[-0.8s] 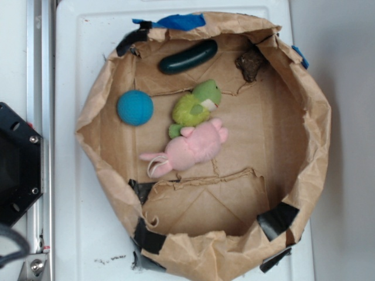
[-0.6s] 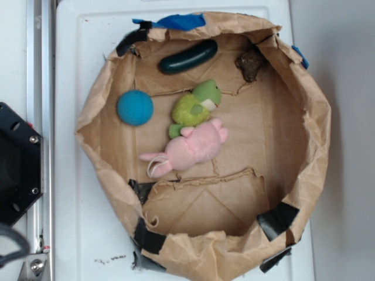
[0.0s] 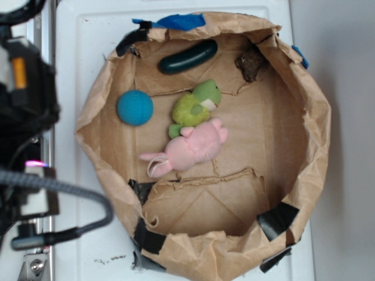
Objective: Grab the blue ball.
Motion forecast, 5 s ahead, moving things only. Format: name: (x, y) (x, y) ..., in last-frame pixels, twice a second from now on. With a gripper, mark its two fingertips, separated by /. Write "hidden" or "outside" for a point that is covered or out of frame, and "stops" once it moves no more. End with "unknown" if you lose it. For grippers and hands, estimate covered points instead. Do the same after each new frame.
robot's right gripper: (41, 109)/(44, 204) (138, 101)/(127, 181) (157, 117)/(137, 177) (163, 115)/(143, 169) (165, 113)/(146, 168) (177, 93)/(165, 150) (160, 88)/(149, 143) (158, 88)/(150, 140) (161, 101)/(152, 149) (160, 116)/(154, 147) (157, 119)/(152, 146)

